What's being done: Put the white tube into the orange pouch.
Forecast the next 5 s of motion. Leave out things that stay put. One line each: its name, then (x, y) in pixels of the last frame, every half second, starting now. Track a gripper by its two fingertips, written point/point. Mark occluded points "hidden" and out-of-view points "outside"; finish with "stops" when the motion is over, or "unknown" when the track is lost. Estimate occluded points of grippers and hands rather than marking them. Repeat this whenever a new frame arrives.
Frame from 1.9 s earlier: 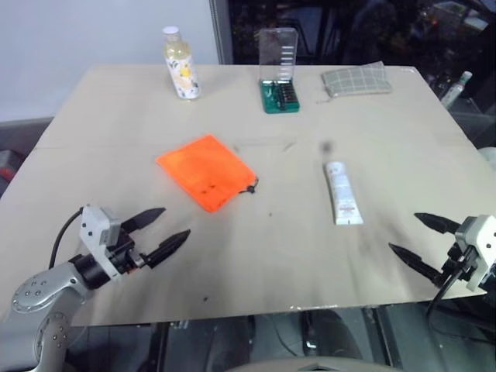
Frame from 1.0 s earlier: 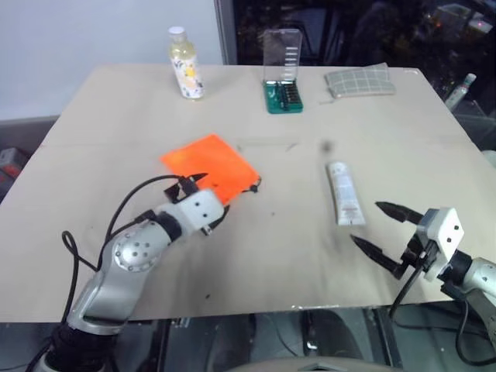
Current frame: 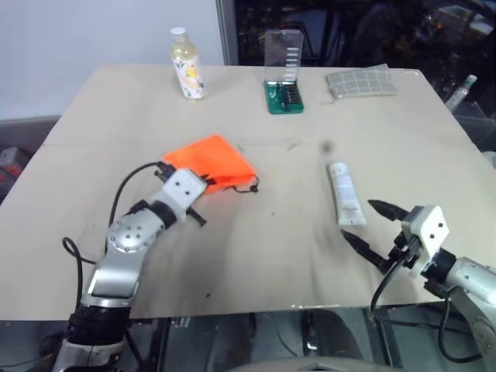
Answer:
orange drawstring pouch: (211, 165) (212, 165) (212, 164) (213, 166) (213, 169) (209, 175) (193, 183) (188, 183) (189, 184) (189, 184) (197, 182)
white tube: (346, 194) (344, 193) (343, 191) (317, 193) (286, 197) (252, 190) (225, 178) (217, 176) (222, 175) (231, 174) (234, 174)
left gripper: (212, 179)/(215, 182) (216, 169)/(219, 172) (219, 160)/(222, 163) (223, 168)/(227, 171) (228, 179)/(232, 183) (235, 198)/(239, 201) (229, 190)/(233, 194) (222, 183)/(226, 187) (213, 168)/(217, 170) (213, 154)/(217, 157) (223, 158)/(226, 161)
right gripper: (340, 229)/(367, 201) (337, 213)/(359, 196) (334, 198)/(350, 191) (312, 199)/(324, 191) (282, 204)/(293, 194) (251, 197)/(261, 187) (225, 184)/(233, 172) (214, 184)/(225, 165) (230, 192)/(241, 165) (251, 190)/(257, 178) (248, 184)/(254, 175)

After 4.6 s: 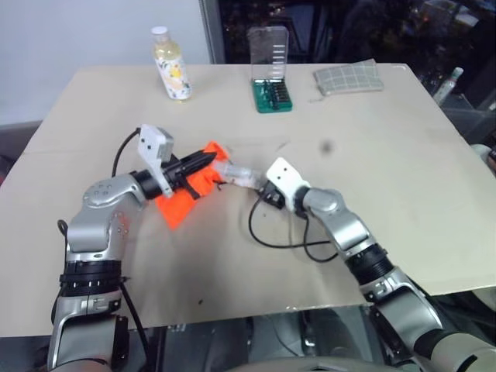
orange drawstring pouch: (189, 184) (199, 181) (209, 179) (256, 158) (239, 141) (220, 149) (229, 155) (223, 153) (233, 151) (279, 144) (307, 134)
white tube: (233, 174) (235, 173) (236, 172) (276, 136) (241, 154) (226, 161) (247, 160) (238, 161) (246, 156) (287, 134) (308, 129)
left gripper: (214, 151)/(217, 154) (225, 160)/(228, 163) (236, 169)/(239, 172) (249, 120)/(252, 123) (240, 90)/(243, 93) (222, 101)/(224, 104) (229, 105)/(231, 108) (228, 105)/(230, 108) (231, 103)/(234, 106) (250, 95)/(256, 98) (277, 97)/(287, 103)
right gripper: (255, 189)/(260, 181) (247, 183)/(252, 173) (238, 177)/(245, 166) (269, 133)/(274, 129) (293, 147)/(308, 129) (270, 197)/(295, 171) (245, 190)/(265, 172) (250, 183)/(265, 171) (282, 148)/(286, 145) (337, 59)/(341, 55) (341, 6)/(345, 3)

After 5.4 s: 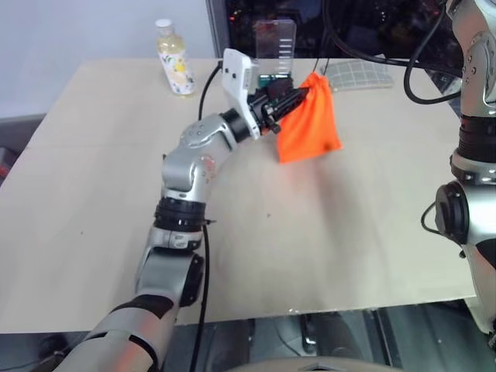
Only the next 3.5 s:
orange drawstring pouch: (309, 122) (327, 136) (335, 143) (329, 130) (311, 98) (297, 125) (305, 152) (309, 158)
left gripper: (295, 78)/(309, 89) (325, 77)/(341, 94) (351, 75)/(362, 89) (350, 65)/(356, 72) (324, 37)/(331, 44) (321, 83)/(326, 89) (343, 155)/(347, 163) (269, 168)/(283, 188)
right gripper: outside (343, 43)/(346, 40) (343, 48)/(346, 44) (343, 52)/(346, 48) outside (453, 19)/(457, 15) (443, 103)/(446, 98) (408, 205)/(436, 189)

